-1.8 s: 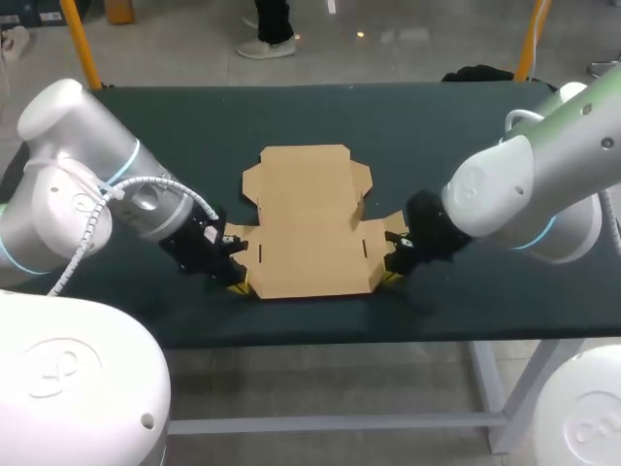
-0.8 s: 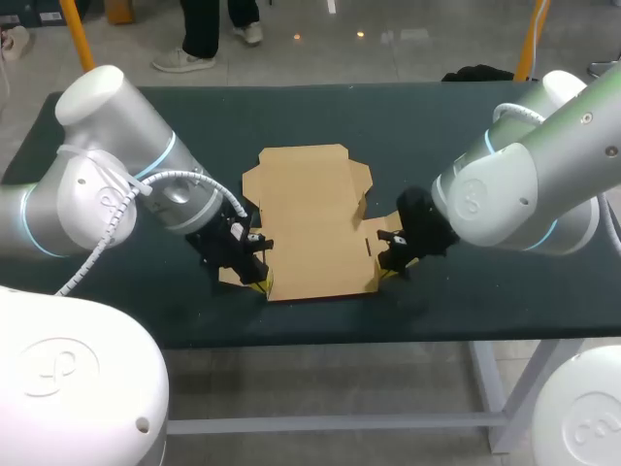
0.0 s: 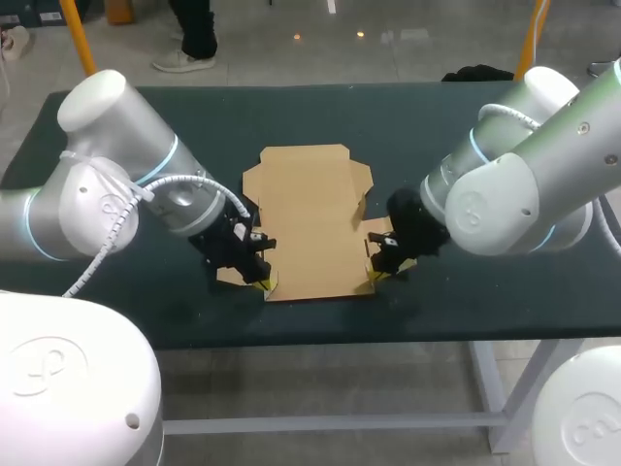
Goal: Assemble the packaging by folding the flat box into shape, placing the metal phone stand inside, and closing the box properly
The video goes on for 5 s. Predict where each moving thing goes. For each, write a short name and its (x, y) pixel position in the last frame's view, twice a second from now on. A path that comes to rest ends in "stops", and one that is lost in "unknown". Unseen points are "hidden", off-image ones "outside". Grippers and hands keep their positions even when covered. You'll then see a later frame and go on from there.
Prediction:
robot's left gripper: (264, 282) (269, 285) (273, 287) (275, 289) (277, 290) (278, 289) (277, 281) (270, 268) (264, 250) (252, 226) (235, 212)
robot's right gripper: (378, 274) (377, 276) (375, 278) (372, 280) (369, 288) (370, 291) (375, 284) (392, 261) (410, 240) (419, 214) (420, 199)

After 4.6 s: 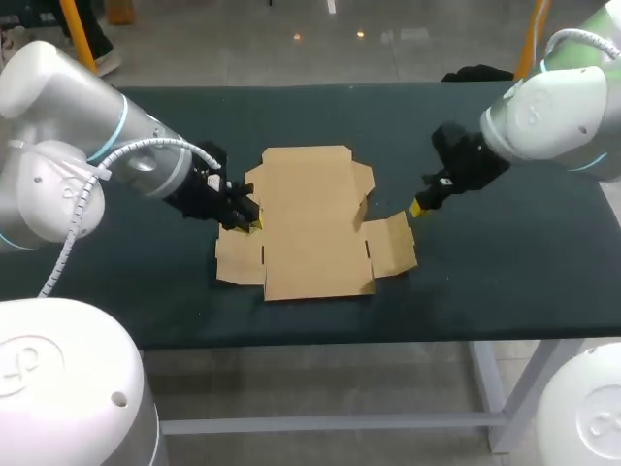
robot's left gripper: (250, 223) (230, 209) (217, 196) (213, 191) (212, 178) (213, 178) (206, 178) (201, 179) (195, 181) stops
robot's right gripper: (420, 211) (419, 196) (417, 186) (419, 183) (413, 181) (402, 181) (385, 177) (376, 175) (366, 175) (360, 178) (359, 167)

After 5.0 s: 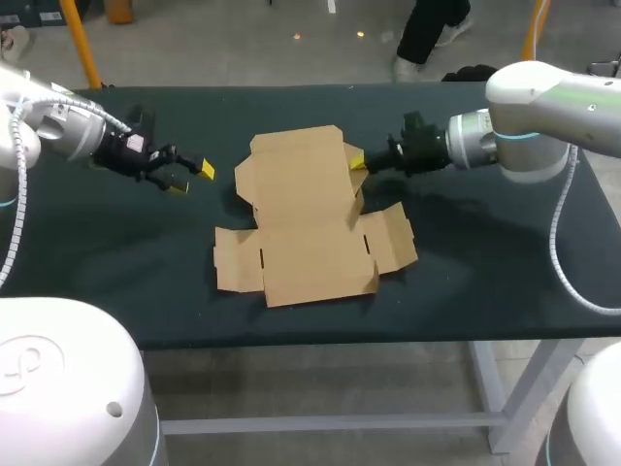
brown cardboard box: (311, 221) (314, 220) (313, 213) (311, 206) (306, 196) (300, 186) (295, 179) (292, 175) (290, 172) stops
robot's left gripper: (193, 179) (194, 183) (194, 176) (207, 160) (217, 151) (235, 144) (247, 139) (254, 133) stops
robot's right gripper: (359, 167) (362, 168) (365, 159) (366, 150) (364, 141) (358, 134) (355, 129) (351, 124) stops

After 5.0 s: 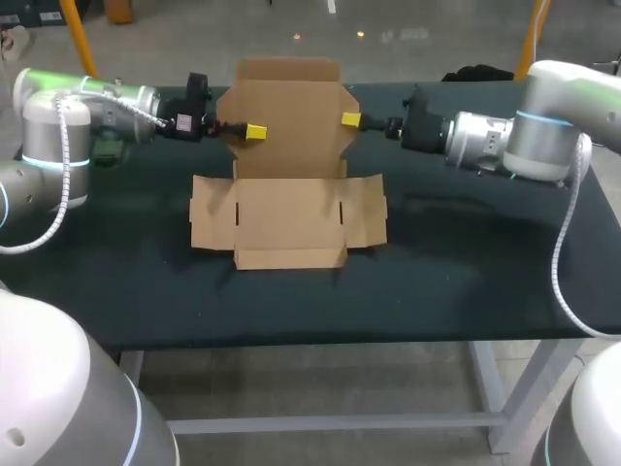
brown cardboard box: (288, 167) (285, 163) (288, 154) (292, 146) (296, 140) (300, 134) (305, 128) (309, 124) (312, 120) (313, 117) (314, 115)
robot's left gripper: (258, 131) (255, 128) (255, 120) (260, 111) (262, 106) (263, 105) (273, 95) (276, 92) (279, 88) stops
robot's right gripper: (349, 120) (356, 120) (380, 127) (406, 146) (414, 156) (412, 153) (415, 174) (400, 193) (382, 203) (367, 204) (362, 206)

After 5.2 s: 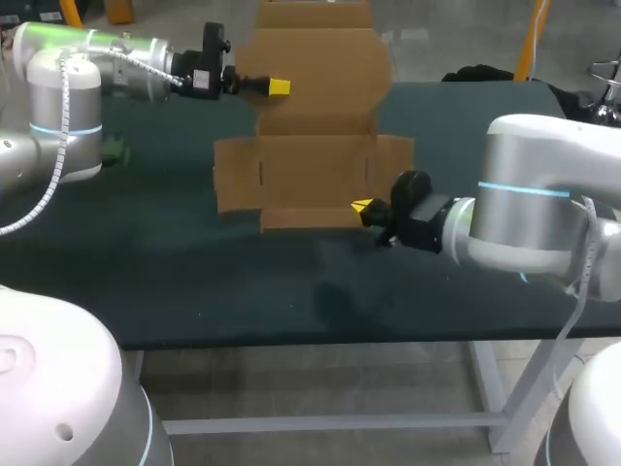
brown cardboard box: (315, 117) (318, 122) (320, 131) (318, 136) (319, 141) stops
robot's left gripper: (282, 86) (283, 95) (286, 103) (283, 110) (284, 115) stops
robot's right gripper: (361, 208) (372, 220) (376, 224) (372, 227) (358, 230) (352, 227) (337, 226) (326, 232) (323, 235) stops

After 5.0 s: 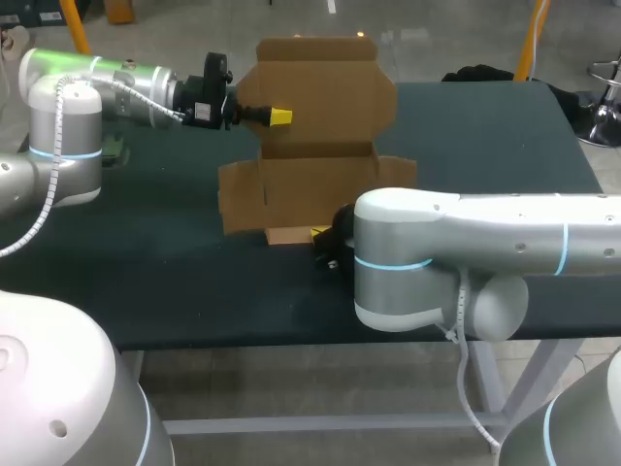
brown cardboard box: (317, 142) (319, 145) (320, 152) (321, 159) (321, 165) stops
robot's left gripper: (284, 115) (285, 122) (285, 137) (286, 153) (288, 165) (287, 170) (285, 165) stops
robot's right gripper: (320, 235) (319, 235) (319, 236) (319, 236) (319, 236) (319, 236) (319, 236) (319, 236) (319, 236) (316, 237) (331, 246)

